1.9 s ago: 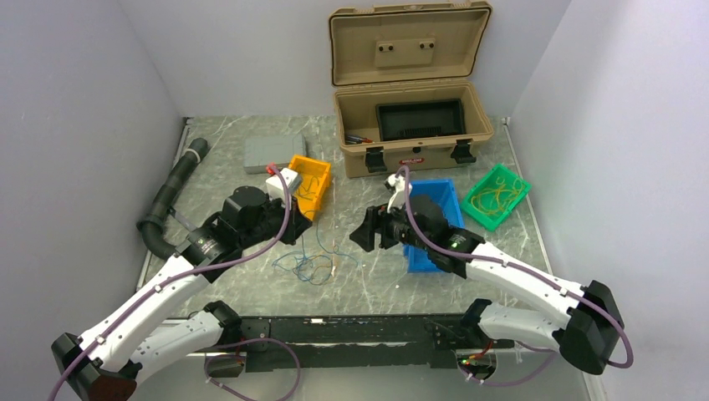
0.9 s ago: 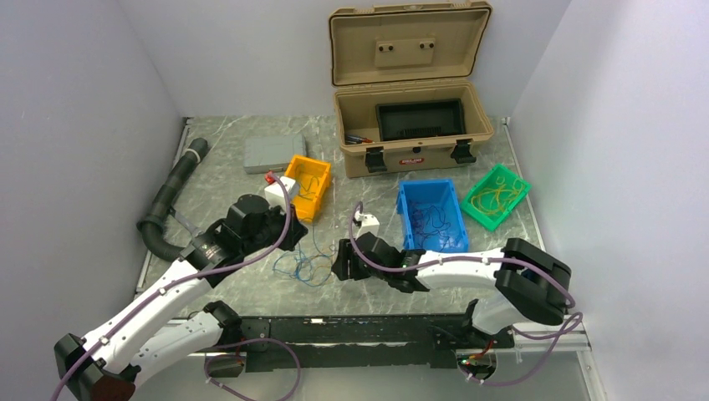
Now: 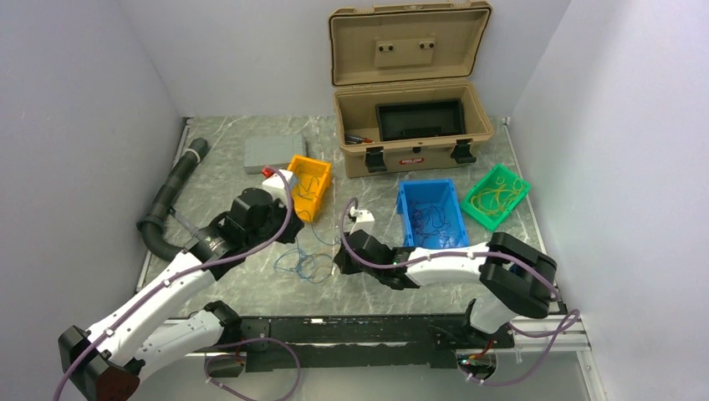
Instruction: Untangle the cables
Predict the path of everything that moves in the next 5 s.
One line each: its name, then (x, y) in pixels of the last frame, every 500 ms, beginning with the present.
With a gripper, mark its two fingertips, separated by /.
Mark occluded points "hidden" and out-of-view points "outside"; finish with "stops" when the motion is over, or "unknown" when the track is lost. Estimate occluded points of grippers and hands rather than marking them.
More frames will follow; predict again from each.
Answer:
thin blue cable: (306, 257) (309, 237) (302, 238) (323, 221) (323, 224) (303, 232) (278, 238) (282, 243) stops
thin yellow cable: (322, 266) (362, 230) (403, 187) (451, 145) (519, 122) (544, 126) (553, 138) (533, 160) (514, 166) (505, 175) (501, 190)
robot's left gripper: (302, 223)/(302, 223) (248, 199)/(248, 199) (227, 206)/(227, 206) (242, 209)/(242, 209) (255, 211)/(255, 211) (210, 212)/(210, 212) (259, 208)/(259, 208) (278, 212)/(278, 212) (282, 215)/(282, 215) stops
robot's right gripper: (335, 258)/(336, 258) (387, 224)/(388, 224) (437, 174)/(437, 174) (495, 118)/(496, 119) (582, 96)/(582, 97) (604, 112)/(604, 113) (590, 126)/(591, 126) (560, 151)/(560, 152) (539, 150)/(539, 150) (531, 153)/(532, 153) (526, 181)/(526, 181)

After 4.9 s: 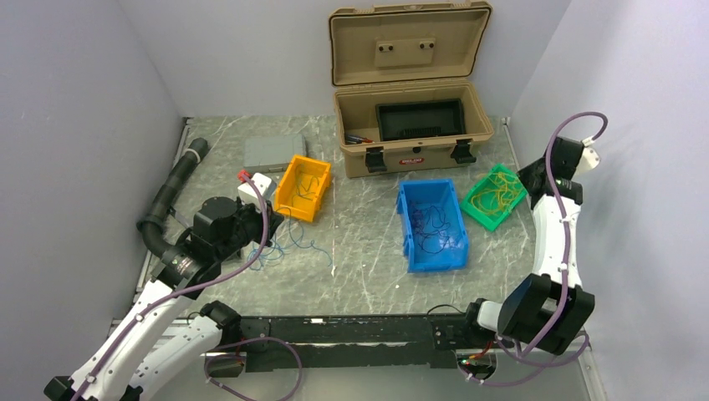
thin blue cable: (285, 245) (285, 245) (285, 245) (285, 245) (287, 246) (294, 240) (302, 202) (280, 159) (293, 127) (302, 129) (302, 155)
thin yellow cable: (502, 188) (493, 196) (487, 198) (488, 200) (491, 200) (491, 200) hidden hidden hidden hidden hidden
robot's left gripper: (283, 216)/(283, 216) (283, 216)/(283, 216) (283, 216)/(283, 216) (283, 217)/(283, 217) (288, 220)/(288, 220) (303, 209)/(303, 209) (291, 151)/(291, 151) (269, 99)/(269, 99) (266, 54)/(266, 54) (276, 51)/(276, 51) (286, 93)/(286, 93)
robot's right gripper: (527, 177)/(527, 178) (518, 200)/(518, 200) (496, 209)/(496, 210) (502, 188)/(510, 198) (486, 167)/(510, 190) (399, 195)/(422, 192) (396, 200)/(418, 190) stops

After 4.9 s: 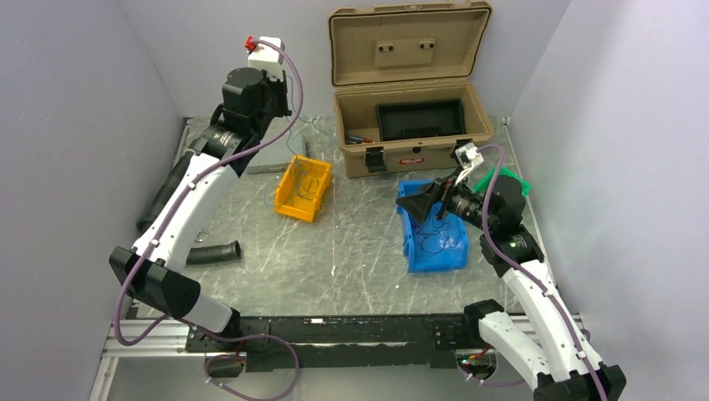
thin blue cable: (302, 150) (302, 178) (300, 188) stops
robot's left gripper: (284, 88)/(284, 88) (284, 115)/(284, 115) (265, 168)/(265, 168) (252, 180)/(252, 180) (272, 178)/(272, 178) (294, 174)/(294, 174) (304, 184)/(305, 184) (294, 169)/(308, 169) (281, 186)/(304, 186) (291, 200)/(306, 201) (299, 192)/(299, 192)

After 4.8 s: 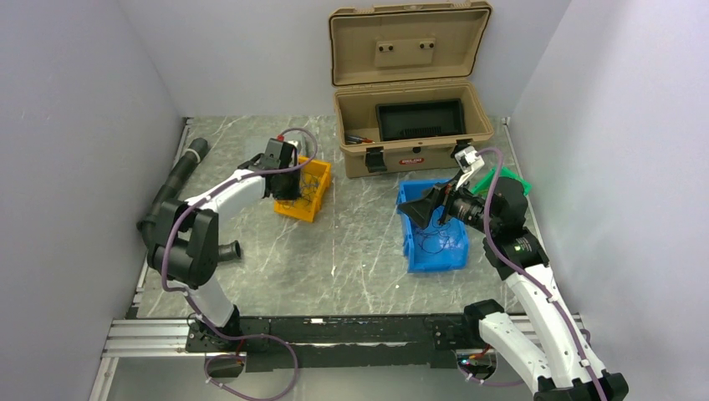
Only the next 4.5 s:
robot's left gripper: (297, 198)/(297, 198) (309, 181)/(309, 181) (306, 190)/(313, 190) (284, 173)/(314, 174) (265, 205)/(294, 207) (247, 201)/(279, 205) (225, 201)/(257, 202) (216, 200)/(248, 199) (212, 203)/(243, 201) (210, 197)/(242, 194)
robot's right gripper: (400, 204)/(421, 192) (400, 205)/(421, 192) (401, 203)/(424, 191) (403, 201)/(426, 190) (404, 213)/(429, 205) (432, 197)/(462, 194) (454, 187)/(485, 190) (453, 181)/(484, 184) stops

